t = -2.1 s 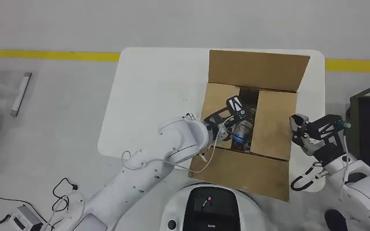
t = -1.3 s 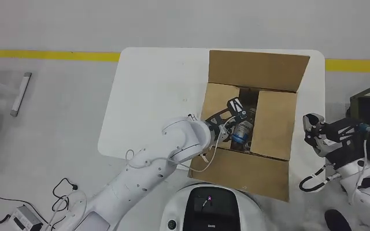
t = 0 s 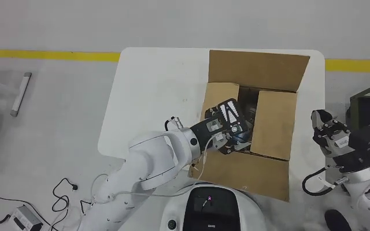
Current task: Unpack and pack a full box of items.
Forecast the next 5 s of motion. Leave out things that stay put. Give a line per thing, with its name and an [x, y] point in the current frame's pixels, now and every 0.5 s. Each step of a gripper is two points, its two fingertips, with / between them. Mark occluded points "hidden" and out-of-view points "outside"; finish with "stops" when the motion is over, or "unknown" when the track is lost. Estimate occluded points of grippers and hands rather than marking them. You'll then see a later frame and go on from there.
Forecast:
brown cardboard box: [249, 121] [249, 121] [249, 121] [249, 121] [249, 121] [249, 121] [249, 121] [249, 121] [246, 120] [242, 119] [241, 119]
robot's left gripper: [228, 99]/[250, 147] [228, 91]/[250, 143] [206, 112]/[221, 167] [208, 115]/[220, 170] [201, 131]/[202, 179] [188, 154]/[187, 197] [199, 154]/[197, 194] [199, 154]/[197, 195] [199, 154]/[197, 194] [199, 154]/[197, 195] [200, 149]/[199, 188]
robot's right gripper: [312, 111]/[312, 110] [324, 103]/[325, 102] [327, 103]/[328, 103] [327, 103]/[328, 102] [333, 105]/[334, 105] [337, 107]/[337, 107] [325, 112]/[326, 112] [314, 113]/[314, 113] [290, 110]/[290, 110] [289, 105]/[289, 105] [305, 107]/[305, 107]

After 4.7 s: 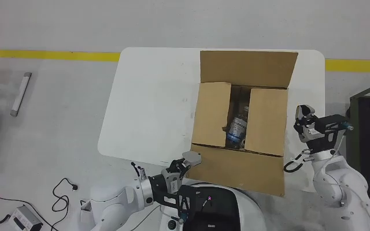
brown cardboard box: [241, 119] [241, 119] [241, 119] [241, 119] [241, 119] [242, 117] [243, 114] [243, 108] stops
robot's left gripper: [198, 152]/[199, 193] [204, 146]/[203, 184] [217, 138]/[215, 179] [179, 137]/[180, 175] [183, 153]/[180, 188] [201, 145]/[198, 180] [208, 132]/[206, 169] [216, 102]/[219, 142] [225, 94]/[225, 134] [212, 88]/[215, 126] [195, 88]/[203, 129]
robot's right gripper: [297, 106]/[297, 106] [302, 109]/[302, 109] [295, 112]/[296, 112] [296, 113]/[297, 113] [297, 114]/[297, 113] [296, 113]/[296, 113] [295, 113]/[295, 113] [324, 105]/[324, 105] [326, 106]/[326, 105] [290, 120]/[291, 120] [269, 119]/[269, 119]

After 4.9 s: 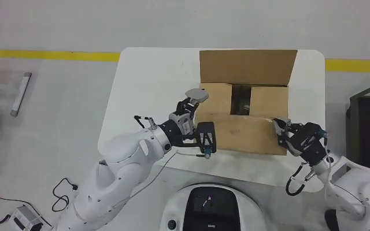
brown cardboard box: [243, 107] [243, 107] [243, 107] [243, 107] [243, 107] [243, 107] [242, 108] [241, 112] [240, 115] stops
robot's left gripper: [202, 88]/[208, 128] [183, 92]/[195, 135] [183, 92]/[195, 135] [164, 79]/[192, 121] [156, 75]/[190, 116] stops
robot's right gripper: [271, 120]/[271, 120] [262, 122]/[263, 122] [281, 105]/[281, 105] [288, 98]/[289, 98] [318, 72]/[318, 72] [304, 62]/[305, 62] [285, 55]/[286, 55] [282, 73]/[282, 73] [270, 95]/[271, 95] [257, 96]/[257, 96] [252, 99]/[252, 99]

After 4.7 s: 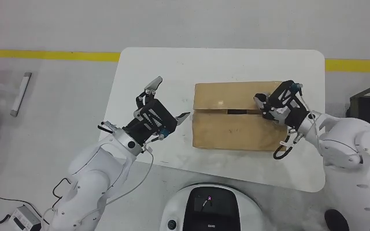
robot's left gripper: [156, 75]/[190, 116] [156, 75]/[190, 116] [156, 75]/[190, 116] [156, 75]/[190, 116] [156, 75]/[190, 116] [159, 87]/[188, 123] [157, 88]/[187, 122] [160, 98]/[187, 125] [160, 99]/[185, 126] [169, 103]/[190, 130] [170, 94]/[195, 119]
robot's right gripper: [252, 98]/[253, 98] [253, 98]/[254, 98] [246, 100]/[247, 100] [243, 109]/[243, 109] stops

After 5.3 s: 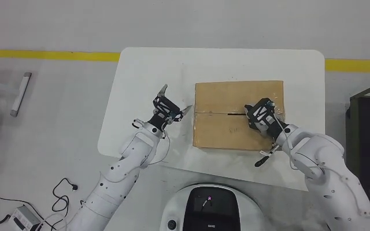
robot's left gripper: [164, 84]/[193, 108] [162, 76]/[195, 102] [179, 70]/[211, 100] [197, 63]/[228, 98] [211, 62]/[241, 99] [184, 74]/[213, 104] [198, 79]/[222, 112] [199, 79]/[222, 112] [202, 76]/[225, 109] [216, 75]/[237, 111] [235, 75]/[254, 115]
robot's right gripper: [243, 108]/[243, 108] [243, 107]/[243, 107] [250, 103]/[250, 103] [285, 98]/[285, 98] [305, 99]/[306, 99] [299, 95]/[299, 95] [301, 97]/[301, 97] [303, 98]/[303, 98] [305, 99]/[305, 98] stops

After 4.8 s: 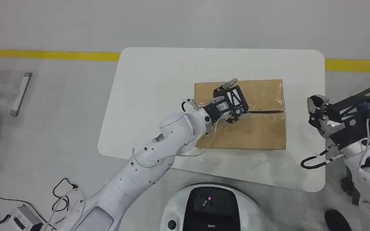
robot's left gripper: [232, 77]/[250, 116] [198, 59]/[226, 93] [140, 71]/[177, 95] [129, 75]/[168, 96] stops
robot's right gripper: [306, 98]/[307, 98] [305, 95]/[305, 95] [265, 95]/[265, 95] [224, 103]/[225, 103] [212, 104]/[212, 104] [191, 109]/[191, 109] [205, 112]/[206, 112] [230, 112]/[230, 111] [247, 109]/[248, 109] [204, 101]/[204, 101] [201, 103]/[201, 103]

